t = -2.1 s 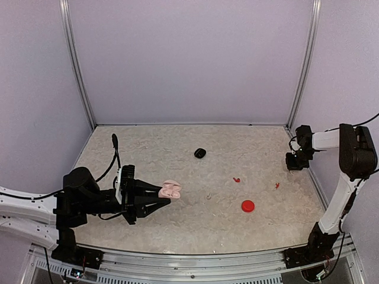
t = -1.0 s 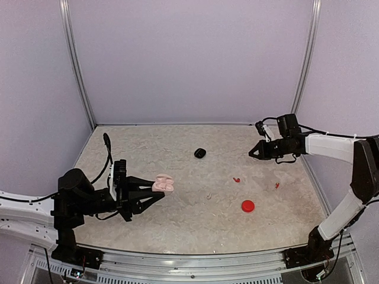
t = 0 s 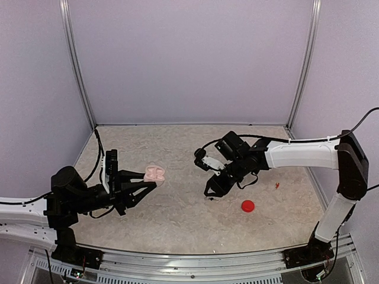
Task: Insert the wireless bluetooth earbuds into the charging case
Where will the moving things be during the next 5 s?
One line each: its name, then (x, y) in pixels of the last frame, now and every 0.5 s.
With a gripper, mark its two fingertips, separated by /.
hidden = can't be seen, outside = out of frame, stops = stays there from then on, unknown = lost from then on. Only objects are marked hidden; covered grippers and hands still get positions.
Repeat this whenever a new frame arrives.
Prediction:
pink charging case: (155, 175) (153, 174) (153, 174) (151, 175) (148, 176) (147, 178) (146, 179) (144, 178) (145, 178) (146, 179) (148, 181)
white earbud: (213, 198) (213, 199) hidden hidden hidden hidden hidden (219, 225) (219, 226) (220, 226) hidden
robot's left gripper: (153, 177)/(154, 183) (151, 176)/(153, 182) (151, 176)/(153, 182) (150, 176)/(151, 182) (147, 179)/(148, 185) (145, 181)/(147, 186) (145, 181)/(147, 187) (143, 180)/(144, 186) (143, 180)/(144, 186) (145, 181)/(147, 186) (147, 180)/(149, 186)
robot's right gripper: (206, 194)/(212, 188) (212, 196)/(216, 190) (211, 201)/(214, 196) (211, 203)/(213, 200) (212, 212)/(214, 210) (215, 216)/(217, 213) (217, 227)/(220, 221) (214, 224)/(217, 218) (215, 225)/(218, 221) (214, 224)/(215, 222) (204, 201)/(205, 200)

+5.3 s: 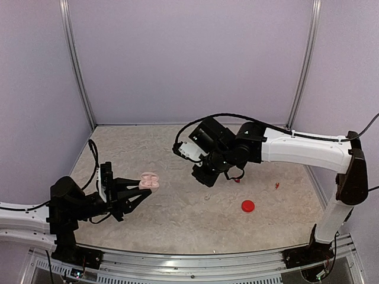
pink charging case: (149, 182) (143, 174) (145, 172) (145, 168) (146, 164) (146, 164) stops
white earbud: hidden (186, 152) (169, 157) (161, 158) (155, 159) (151, 161) (150, 161) (149, 162) (150, 166) stops
robot's left gripper: (148, 183)/(149, 189) (141, 175)/(143, 182) (144, 174)/(147, 181) (144, 169)/(146, 176) (145, 166)/(147, 172) (145, 165)/(147, 172) (144, 165)/(146, 172) (145, 165)/(147, 172) (145, 165)/(147, 172) (145, 166)/(147, 172) (144, 162)/(146, 168)
robot's right gripper: (196, 175)/(197, 174) (189, 146)/(190, 144) (170, 150)/(171, 148) (162, 152)/(163, 150) (156, 154)/(157, 152) (152, 158)/(153, 156) (152, 157)/(152, 156) (150, 158)/(151, 156) (149, 163)/(150, 160) (153, 170)/(155, 161) (154, 170)/(161, 152)

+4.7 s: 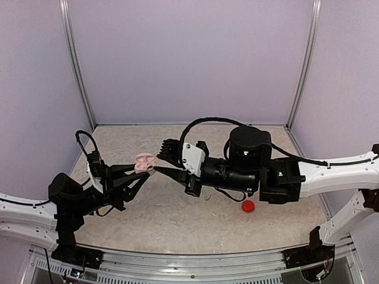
pink charging case: (145, 164) (145, 160) (144, 156) (144, 157) (144, 159) (145, 162) (147, 164) (147, 162) stops
white earbud: (151, 169) (150, 163) (149, 159) (150, 160) (150, 161) (150, 164) (151, 165) (152, 164) stops
robot's left gripper: (145, 166)/(147, 172) (143, 158)/(145, 164) (143, 158)/(146, 164) (144, 159)/(146, 165) (144, 159)/(146, 165) (145, 166)/(146, 173) (146, 166)/(147, 173) (146, 163)/(148, 168) stops
robot's right gripper: (155, 168)/(158, 158) (149, 177)/(163, 142) (144, 170)/(161, 139) (150, 158)/(167, 134) (151, 158)/(168, 134) (156, 158)/(169, 135) (174, 156)/(185, 134) (206, 164)/(214, 156) (206, 198)/(209, 191) (204, 202)/(207, 195) (204, 200)/(206, 196)

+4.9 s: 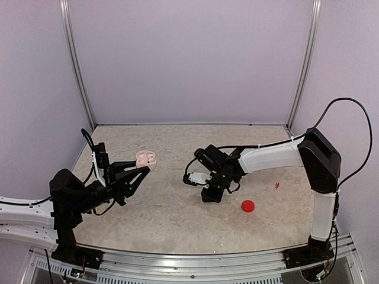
pink charging case: (146, 160) (146, 160) (144, 160) (143, 161) (138, 161) (138, 163) (139, 164) (145, 166) (152, 169) (160, 175) (165, 186)
white earbud: (152, 162) (151, 162) (150, 162) (148, 164) (144, 163) (143, 164) (144, 165) (150, 168) (157, 171) (164, 179) (169, 190)
white earbud: hidden hidden hidden hidden hidden hidden hidden hidden hidden (171, 164) (168, 179)
robot's left gripper: (145, 162)/(147, 167) (145, 162)/(147, 167) (143, 162)/(145, 167) (142, 163)/(144, 168) (138, 162)/(140, 167) (135, 164)/(137, 169) (137, 166)/(139, 171) (143, 168)/(145, 173) (148, 165)/(149, 171) (162, 178)/(161, 185) (168, 189)/(165, 197)
robot's right gripper: (204, 201)/(206, 196) (204, 197)/(205, 194) (200, 197)/(201, 195) (211, 221)/(213, 219) (213, 226)/(216, 220) (214, 226)/(216, 221) (213, 224)/(214, 221) (197, 179)/(198, 177) (180, 149)/(180, 147) (168, 161)/(167, 159) (167, 181)/(167, 179)

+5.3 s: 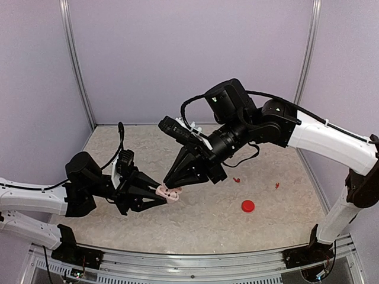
pink charging case: (169, 193) (169, 193) (168, 193) (168, 194) (168, 194) (159, 181) (151, 169) (148, 167) (146, 165) (142, 163) (139, 162)
white earbud: (172, 197) (172, 197) (172, 198) (172, 199) (172, 200) (164, 184) (156, 172) (153, 170) (150, 167) (147, 164) (144, 164)
white earbud: (165, 189) (165, 190) (165, 191) (167, 193) (168, 195) (180, 192) (189, 191) hidden hidden (191, 217) hidden
robot's left gripper: (168, 192)/(165, 199) (168, 193)/(165, 200) (168, 193)/(165, 201) (168, 194)/(165, 201) (168, 195)/(164, 202) (163, 185)/(161, 192) (144, 165)/(145, 170) (144, 167)/(146, 172) (145, 167)/(146, 172) (141, 164)/(142, 169) (137, 163)/(138, 168)
robot's right gripper: (167, 186)/(166, 184) (166, 191)/(165, 189) (167, 190)/(166, 188) (169, 188)/(169, 187) (171, 195)/(170, 195) (188, 158)/(188, 158) (188, 210)/(188, 210) (187, 224)/(187, 224) (187, 219)/(190, 214) (186, 212)/(190, 204) (190, 223)/(193, 215)

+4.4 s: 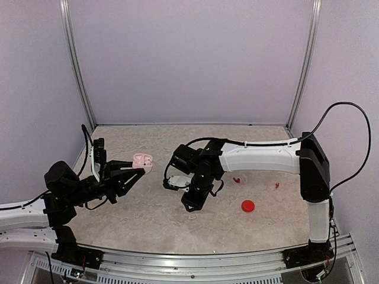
pink charging case: (143, 163) (139, 162) (136, 162) (136, 163) (136, 163) (136, 163) (136, 159) (137, 153) (138, 148) (140, 143) (140, 142)
white earbud: (147, 164) (144, 164) (141, 164) (141, 165) (141, 165) (141, 165) (141, 161) (141, 154) (143, 149) (144, 144) (144, 143)
white earbud: (191, 217) hidden hidden hidden hidden hidden hidden hidden hidden (148, 133) (146, 139)
robot's left gripper: (141, 165)/(143, 169) (138, 163)/(139, 168) (135, 164)/(136, 169) (134, 164)/(135, 169) (135, 165)/(136, 170) (135, 165)/(136, 170) (137, 164)/(138, 169) (131, 149)/(134, 152) (133, 145)/(137, 147) (139, 146)/(144, 149) (139, 145)/(144, 149)
robot's right gripper: (188, 211)/(192, 203) (189, 223)/(192, 214) (189, 221)/(191, 215) (207, 225)/(208, 222) (219, 229)/(221, 223) (219, 228)/(220, 226) (199, 204)/(200, 203) (189, 130)/(189, 129) (161, 127)/(162, 127) (151, 133)/(152, 133) (148, 138)/(149, 138)

